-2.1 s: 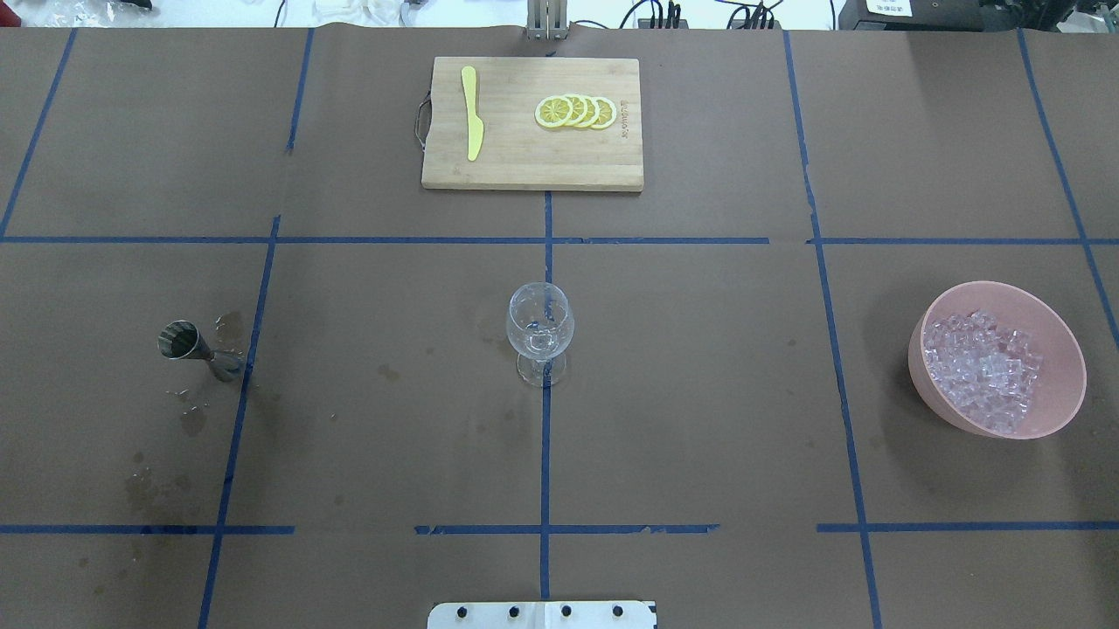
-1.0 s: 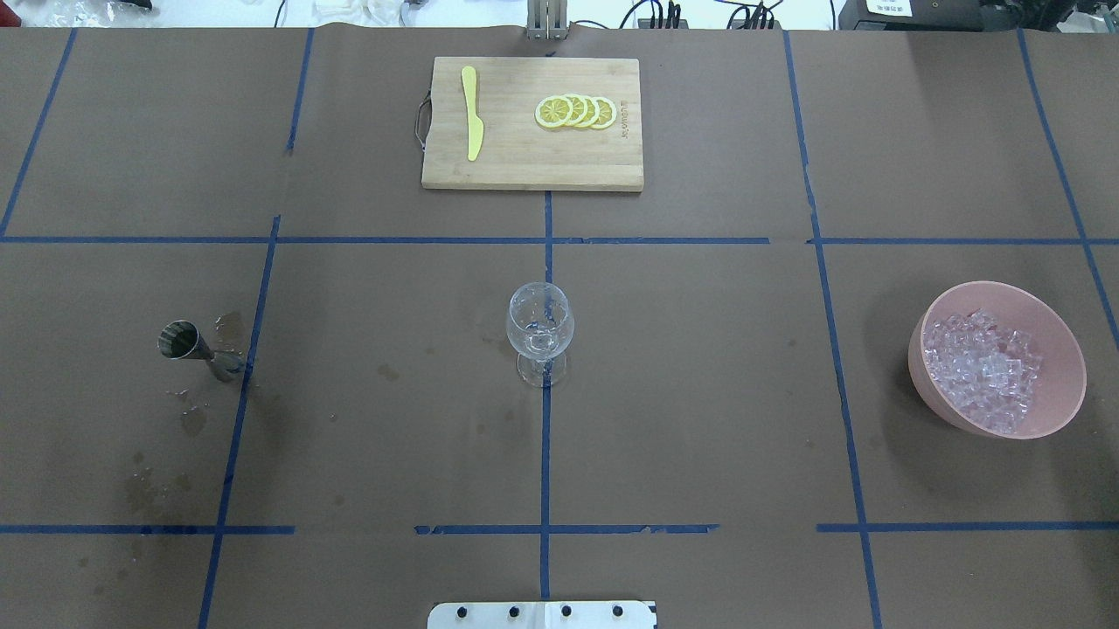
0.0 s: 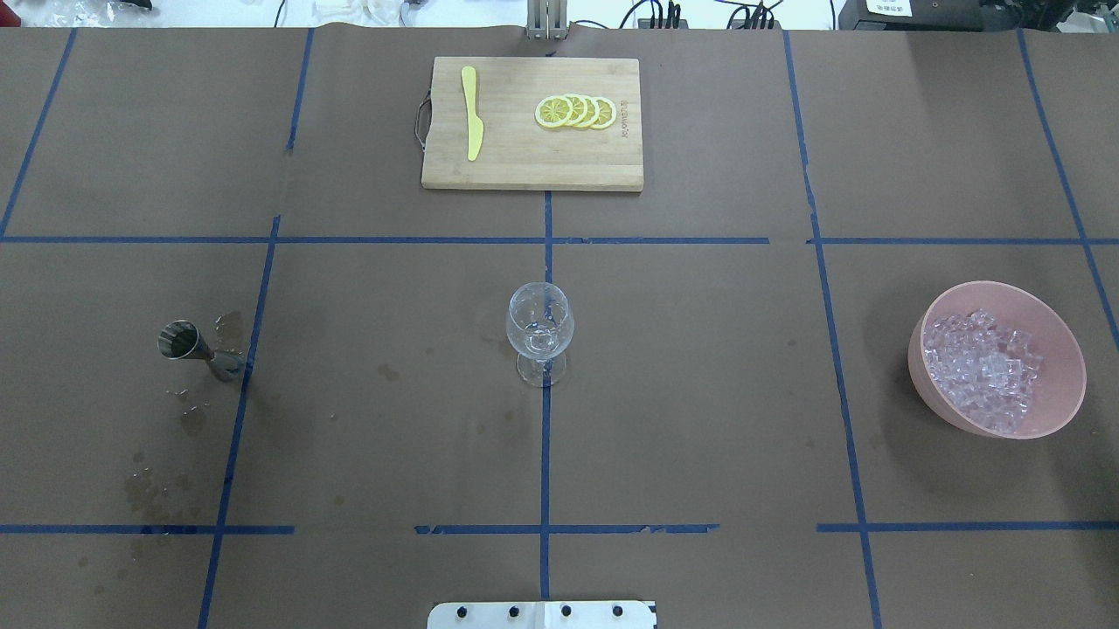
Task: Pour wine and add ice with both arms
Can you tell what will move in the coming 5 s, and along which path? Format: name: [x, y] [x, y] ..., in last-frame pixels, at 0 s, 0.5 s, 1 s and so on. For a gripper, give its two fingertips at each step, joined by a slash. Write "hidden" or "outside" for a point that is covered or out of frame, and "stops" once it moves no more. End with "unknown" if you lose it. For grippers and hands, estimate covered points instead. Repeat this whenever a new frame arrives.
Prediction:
robot's left gripper: outside outside/[35, 195] [81, 218]/[147, 243] [124, 283]/[194, 302] [142, 319]/[211, 335] [169, 334]/[235, 349] [185, 335]/[229, 344] [193, 340]/[226, 347] [201, 347]/[227, 353] [206, 346]/[220, 349] [209, 338]/[224, 343]

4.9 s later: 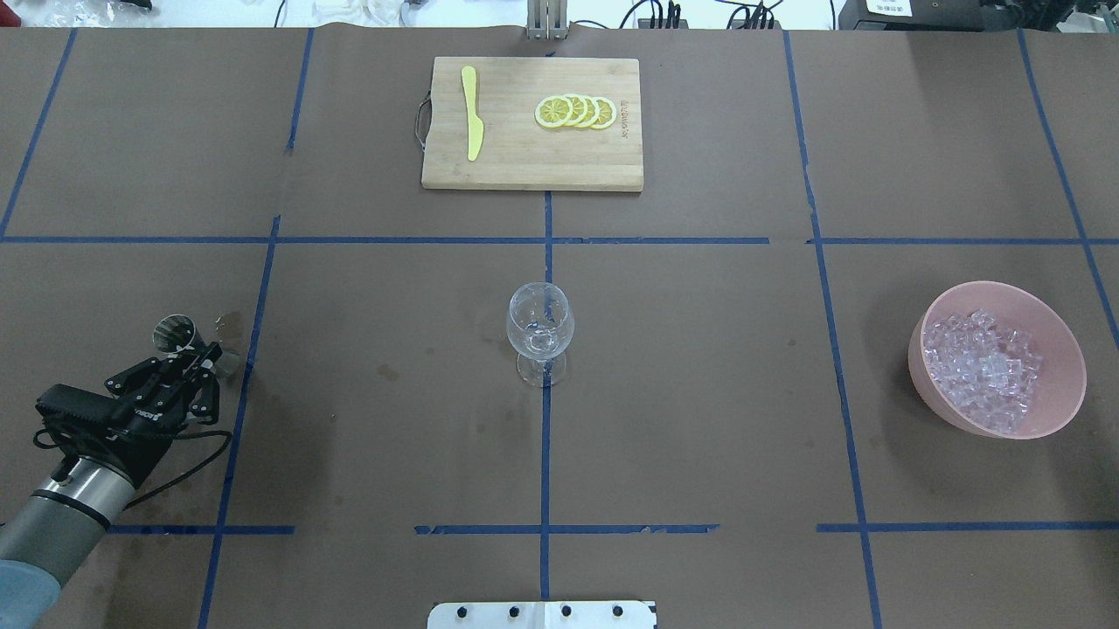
steel jigger: [194, 346] [254, 334] [315, 322] [408, 309] [467, 298] [471, 286] [465, 274] [458, 261] [455, 251] stops
robot's left gripper: [203, 342]/[218, 346] [248, 321]/[263, 328] [324, 313]/[339, 320] [409, 296]/[424, 305] [463, 287]/[477, 298] [466, 271]/[477, 283] [457, 254]/[465, 267] [456, 240]/[459, 252] [454, 229]/[454, 241] [456, 226]/[457, 238] [445, 213]/[451, 226]

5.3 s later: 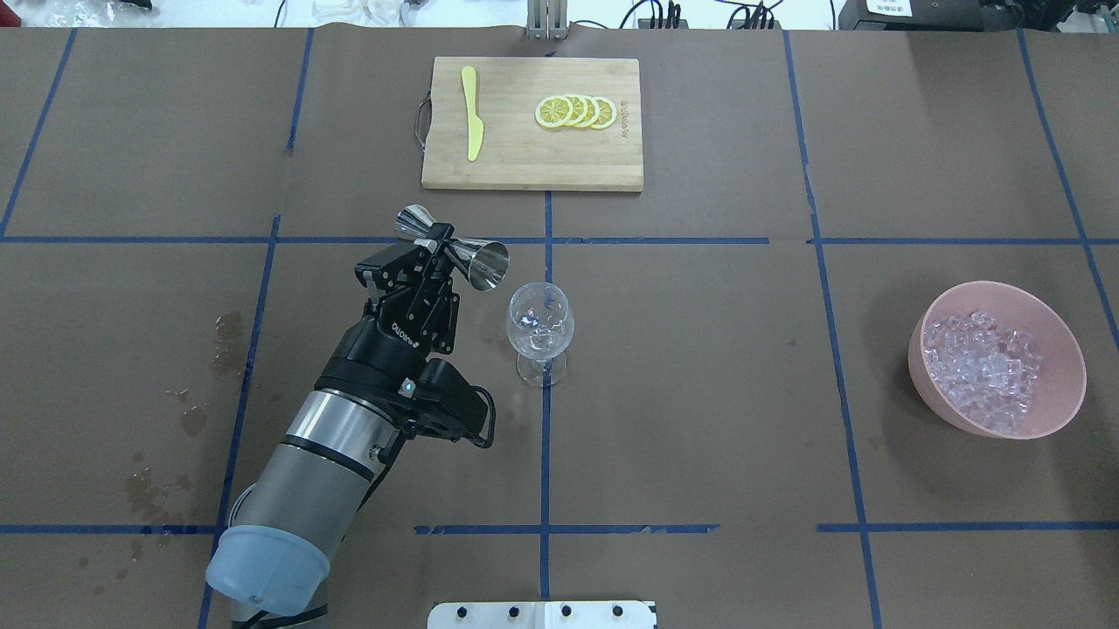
steel jigger: [453, 248] [368, 287] [207, 318] [166, 329] [172, 334] [175, 333] [187, 338] [199, 344] stops
robot's left gripper: [447, 223]/[455, 237] [375, 262]/[388, 276] [208, 302]/[223, 316] [179, 322]/[193, 332] [182, 333]/[195, 340] [192, 330]/[206, 336] [207, 332]/[220, 337] [209, 338]/[223, 344] [210, 343]/[229, 351] [184, 339]/[241, 363] [160, 311]/[225, 331]

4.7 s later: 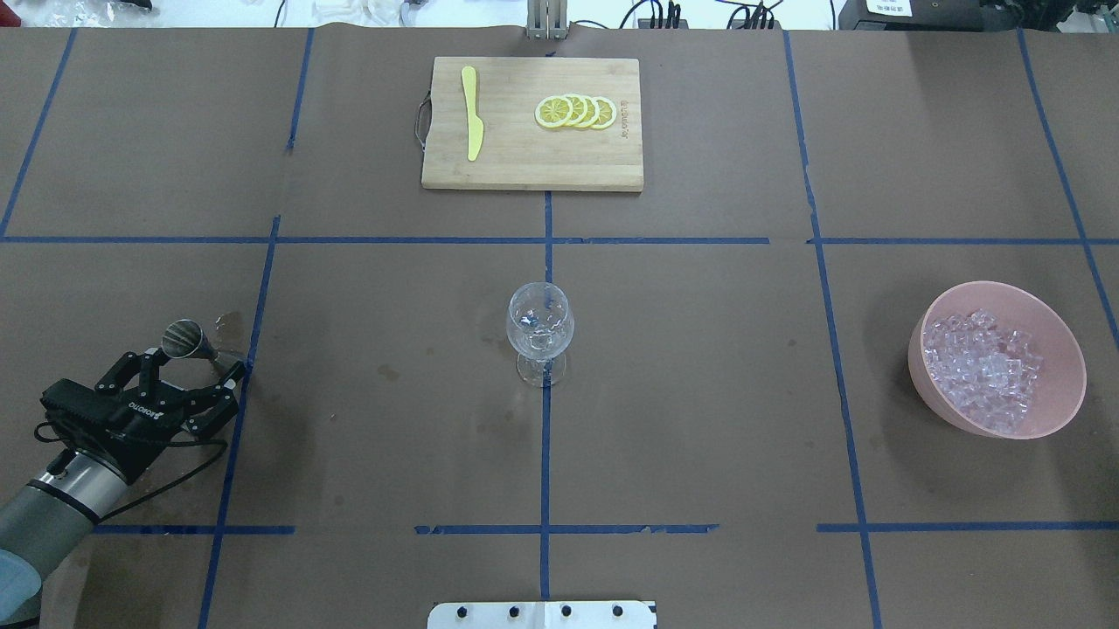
robot's left gripper: [176, 329]/[237, 352] [149, 297]/[216, 317] [126, 252]/[193, 279] [46, 179]/[111, 214] outside/[11, 226] outside outside outside outside stops
robot's right gripper: outside outside outside outside outside outside outside outside [1027, 297]/[1093, 299] [974, 338]/[1032, 343] [971, 363]/[1022, 366]

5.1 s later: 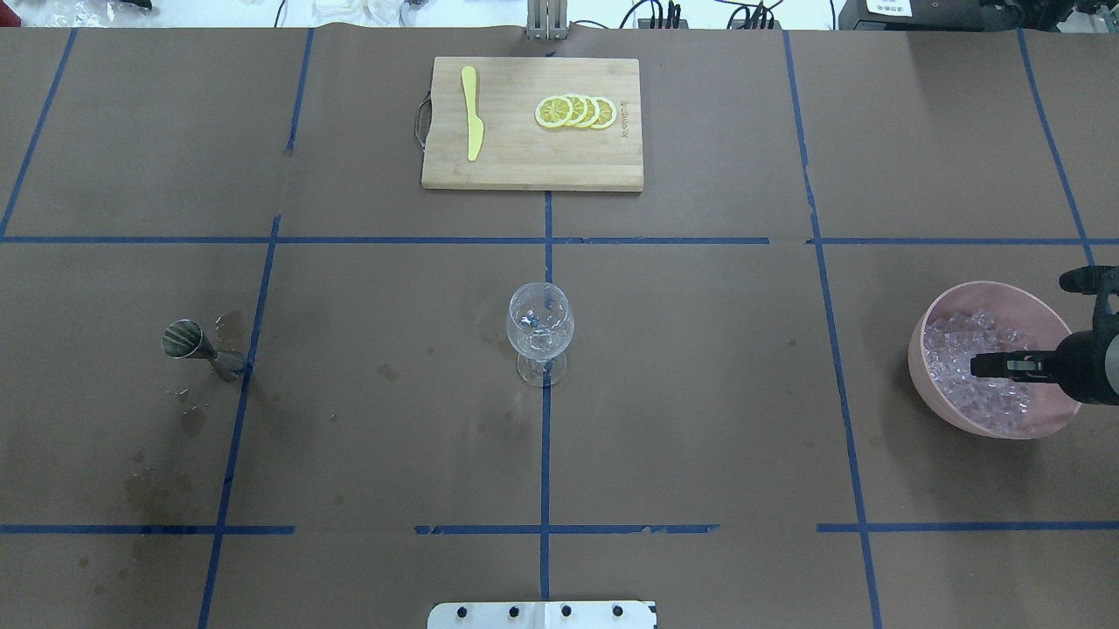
clear ice cube: [993, 369] [986, 367] [972, 358] [913, 324] [812, 279] [653, 254] hidden hidden hidden hidden [540, 327]
robot's right gripper: [970, 367]/[1021, 369] [977, 370]/[1005, 371] [966, 360]/[983, 360] [906, 331]/[922, 329] [806, 287]/[824, 286] [664, 279]/[685, 280] [552, 295]/[573, 297] [529, 305]/[550, 307] [524, 306]/[552, 309] [505, 304]/[584, 310] [635, 260]/[717, 260]

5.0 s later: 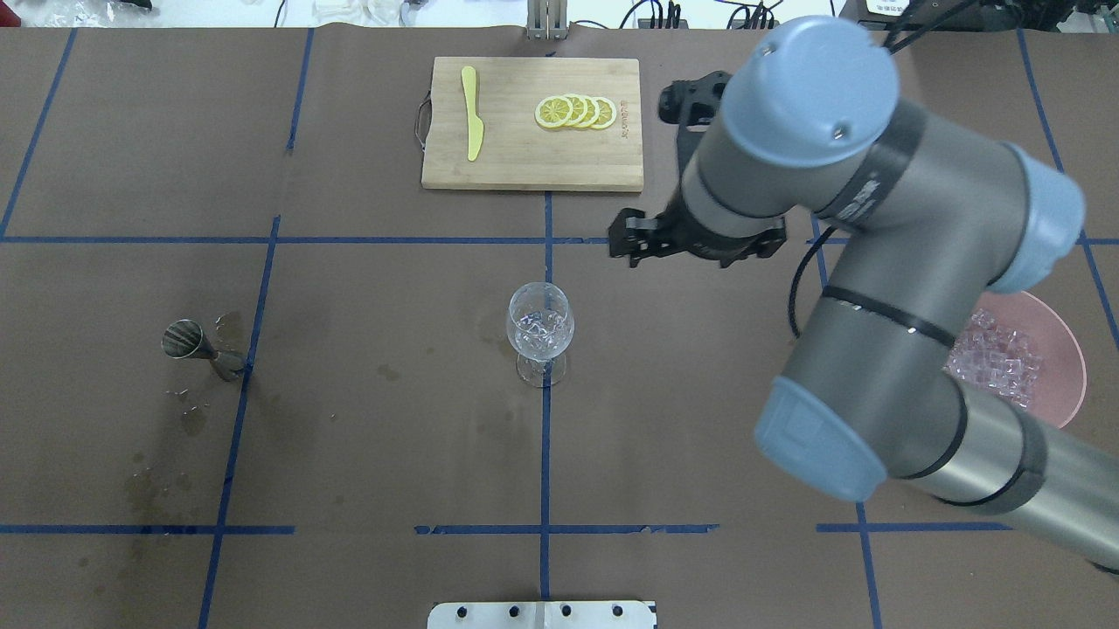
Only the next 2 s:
robot's right gripper: [630, 261]/[713, 261] [894, 234]/[967, 208] outside outside outside

